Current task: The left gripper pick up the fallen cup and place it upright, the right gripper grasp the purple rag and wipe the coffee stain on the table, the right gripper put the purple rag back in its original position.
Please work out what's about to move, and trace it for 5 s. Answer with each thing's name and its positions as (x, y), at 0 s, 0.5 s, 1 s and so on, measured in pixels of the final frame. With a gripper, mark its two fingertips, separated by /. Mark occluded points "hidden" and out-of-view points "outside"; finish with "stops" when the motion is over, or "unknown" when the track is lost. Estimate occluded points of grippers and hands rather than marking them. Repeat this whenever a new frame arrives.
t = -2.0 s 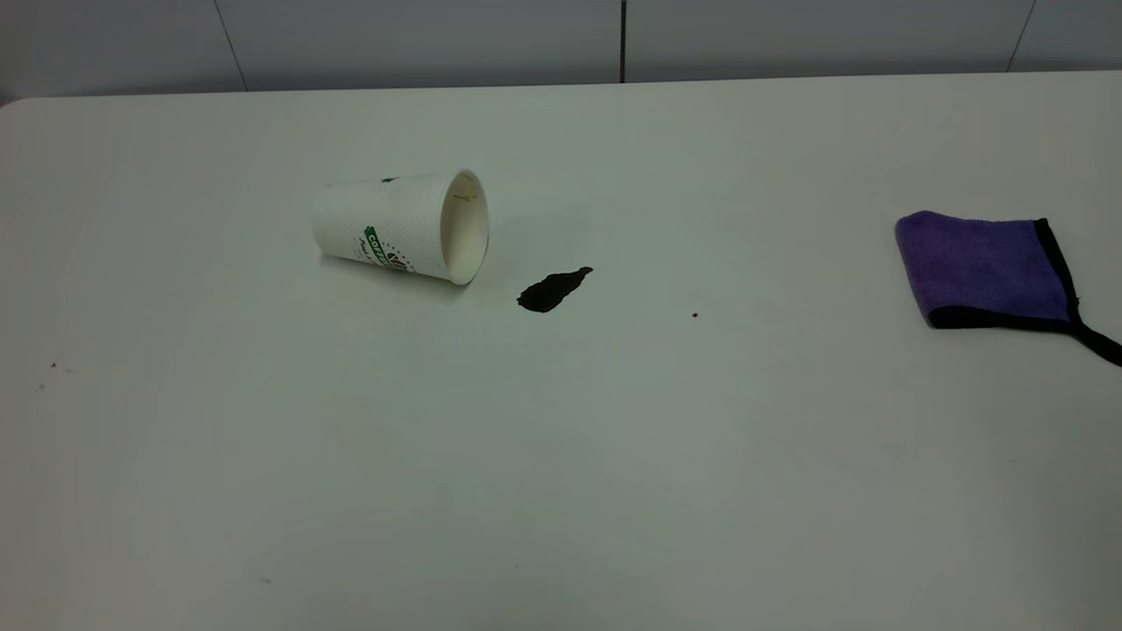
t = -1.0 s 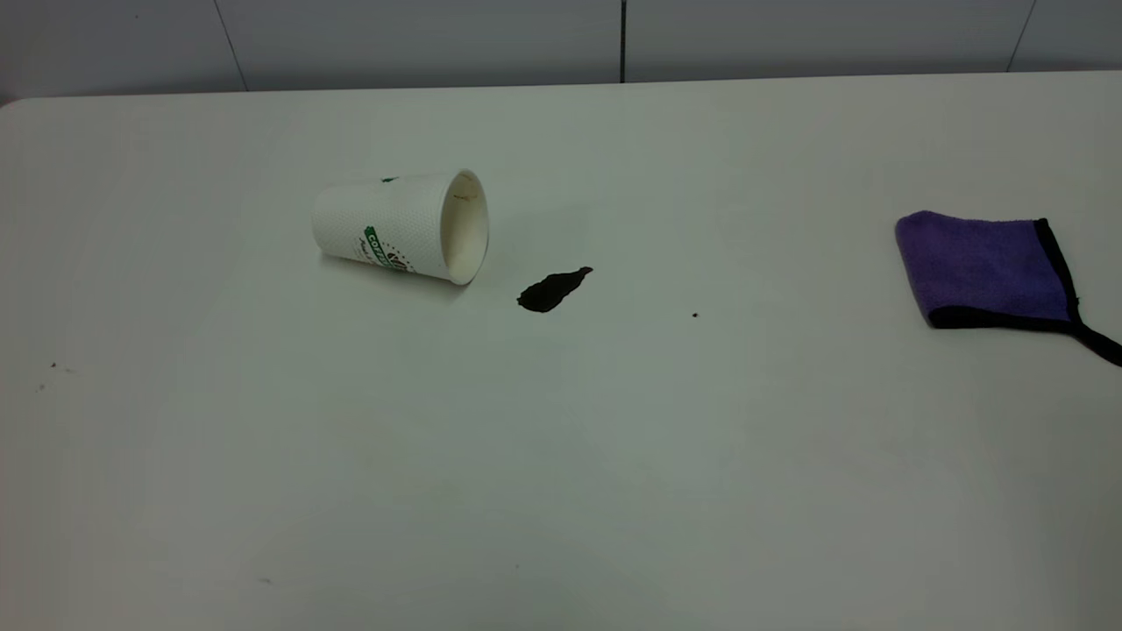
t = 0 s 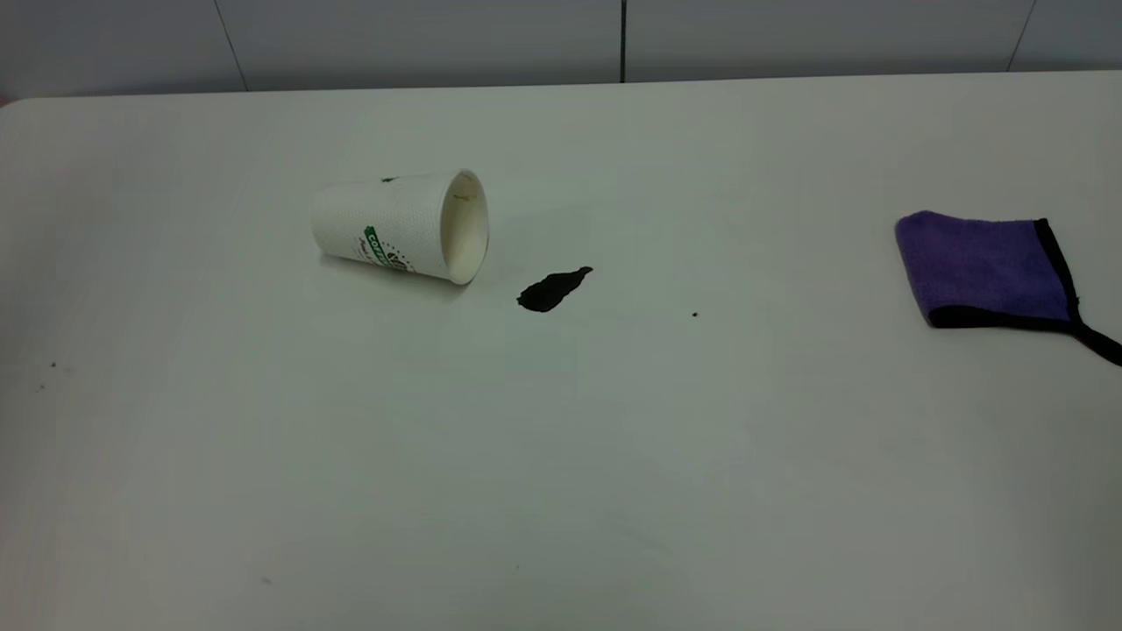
white paper cup: (401, 226) (401, 226) (401, 226) (400, 225) (360, 176) (327, 86) (316, 152) (331, 188) stops
robot's left gripper: outside outside/(235, 15) (398, 108)/(473, 172) (390, 167)/(453, 226) (351, 113)/(353, 116) (260, 31)/(261, 32) (265, 141)/(267, 141) (270, 159)/(306, 158) outside outside outside

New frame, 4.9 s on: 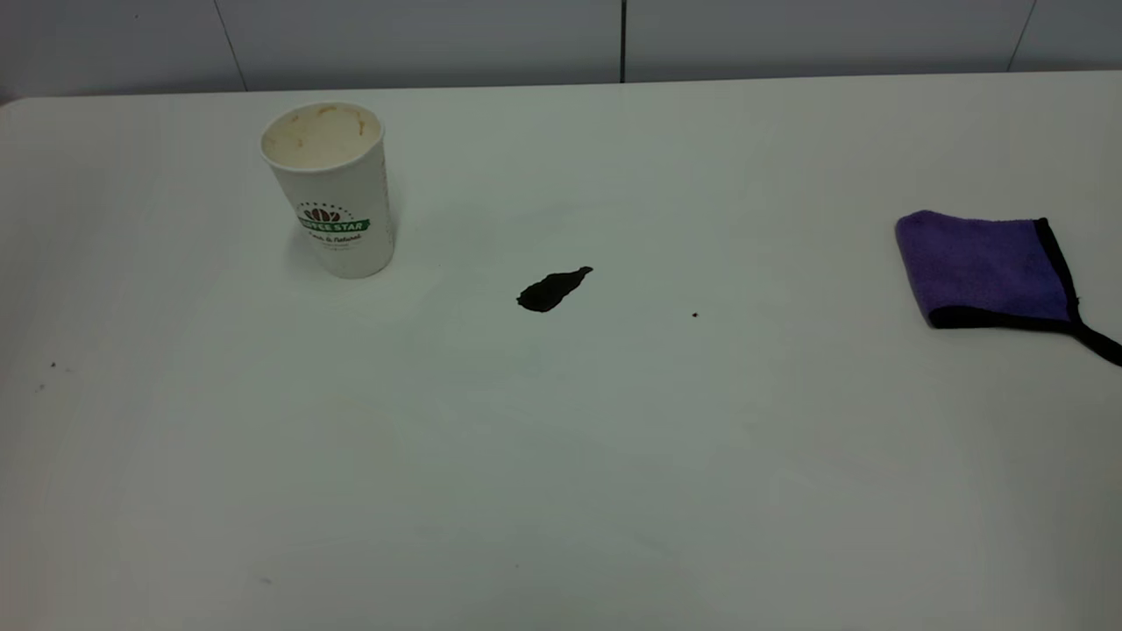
purple rag with black trim: (989, 273) (989, 273) (989, 273) (989, 273) (989, 273) (989, 273) (989, 273) (989, 273) (985, 273) (945, 271) (892, 267)
robot's right gripper: outside outside outside outside outside outside outside (978, 163)/(1075, 144) (909, 232)/(988, 212) (930, 267)/(992, 253) (851, 245)/(856, 245)

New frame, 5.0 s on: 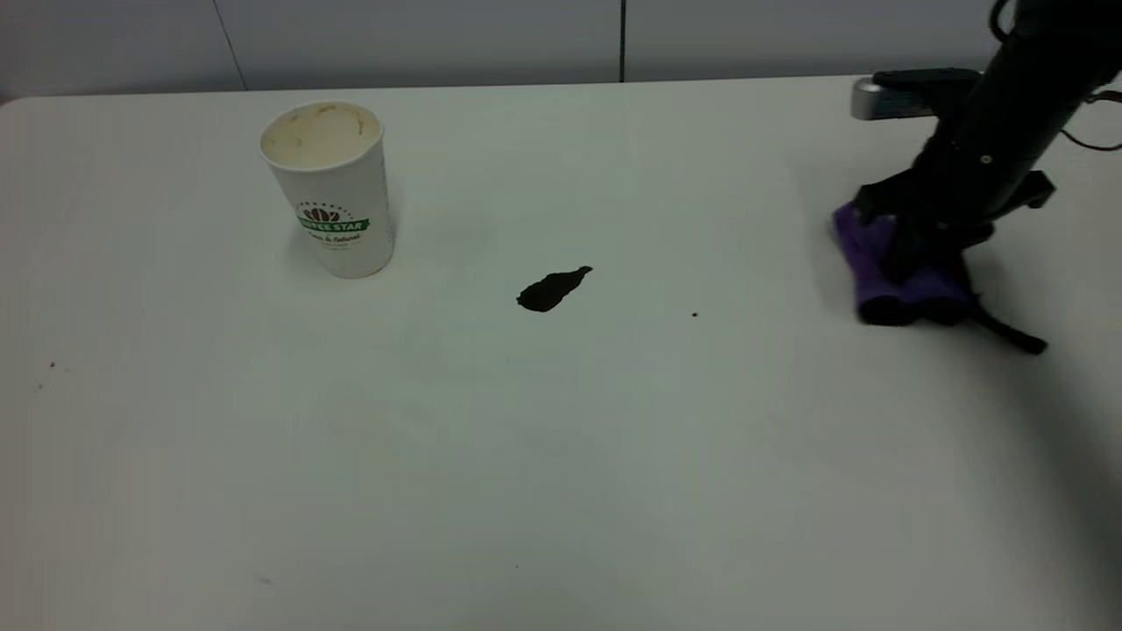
purple rag with black trim: (908, 268) (712, 251) (598, 250) (569, 282) (496, 298) (651, 232) (894, 228) (943, 240) stops
robot's right gripper: (875, 251)/(880, 250) (589, 178)/(594, 177) (576, 215)/(581, 214) (550, 274)/(556, 273) (473, 295)/(479, 294) (632, 230)/(638, 231) (874, 224)/(883, 225) (961, 39)/(1049, 35) outside stops

